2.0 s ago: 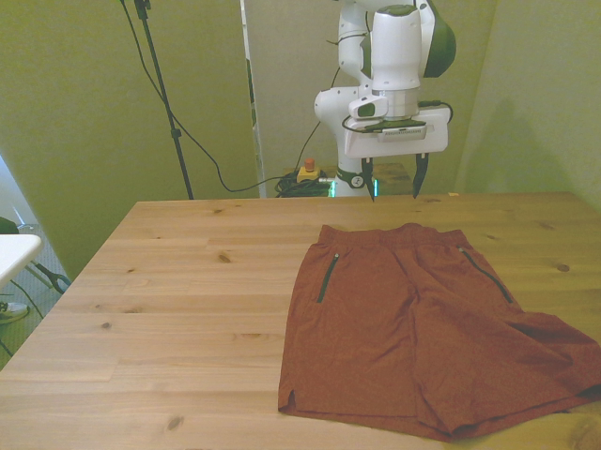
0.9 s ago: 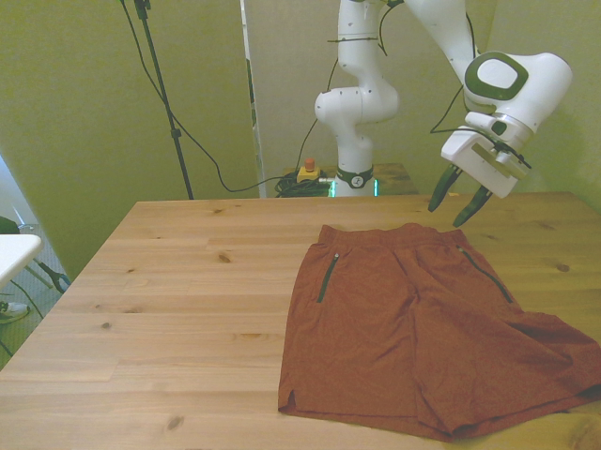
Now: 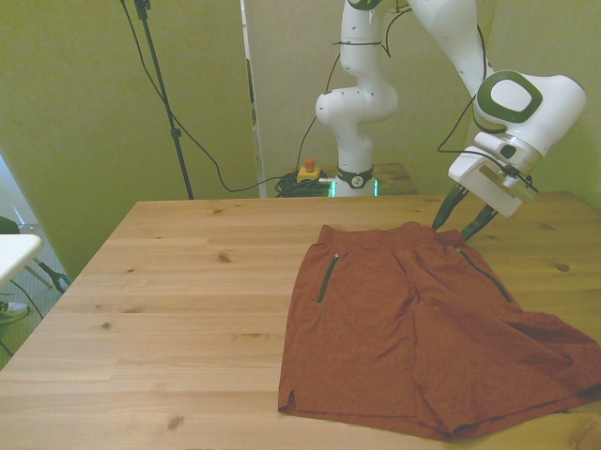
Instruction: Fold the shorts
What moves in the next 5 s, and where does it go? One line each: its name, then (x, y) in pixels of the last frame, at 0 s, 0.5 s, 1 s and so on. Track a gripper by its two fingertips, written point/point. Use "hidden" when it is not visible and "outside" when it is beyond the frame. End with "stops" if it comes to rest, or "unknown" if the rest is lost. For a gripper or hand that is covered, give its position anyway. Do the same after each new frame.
rust-red shorts: (421, 337) (421, 337) (421, 337) (421, 337) (423, 334) (425, 328) (424, 317) (400, 313) (382, 314) stops
gripper: (438, 226)/(459, 239) (440, 227)/(461, 240) (445, 233)/(461, 242) (448, 240)/(455, 243) (452, 235)/(452, 235) (458, 214)/(458, 214) (432, 183)/(432, 183) (366, 181)/(366, 181) (305, 202)/(305, 202) (288, 210)/(302, 207) (348, 193)/(379, 194)

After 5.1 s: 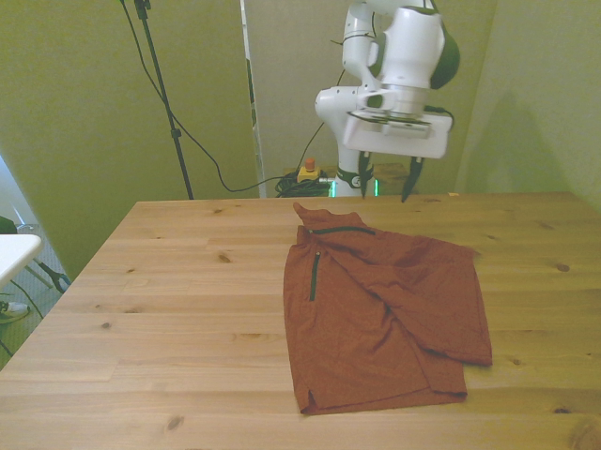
rust-red shorts: (378, 315) (378, 315) (378, 315) (378, 315) (378, 315) (378, 315) (378, 315) (379, 315) (376, 314) (366, 318) (355, 323)
gripper: (367, 196)/(401, 200) (399, 205)/(423, 220) (430, 226)/(451, 237) (423, 239)/(445, 249) (425, 248)/(448, 258) (430, 258)/(446, 265) (436, 264)/(444, 267) (439, 268)/(439, 268) (425, 245)/(425, 245) (358, 229)/(358, 229) (308, 233)/(308, 233)

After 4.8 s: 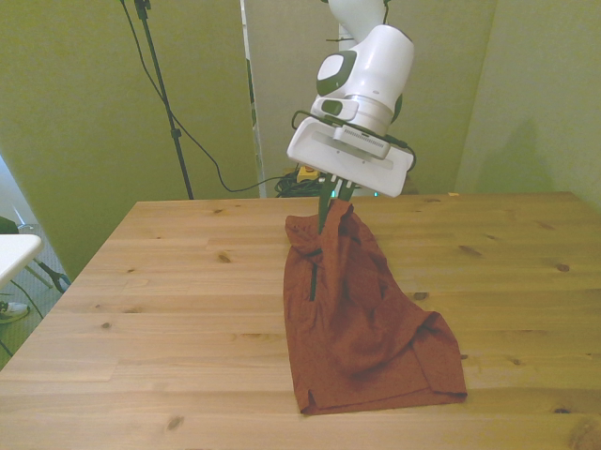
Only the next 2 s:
rust-red shorts: (357, 323) (353, 322) (349, 323) (345, 324) (341, 326)
gripper: (325, 231)/(325, 231) (287, 229)/(287, 229) (261, 226)/(261, 226) (243, 221)/(258, 227) (321, 213)/(351, 217)

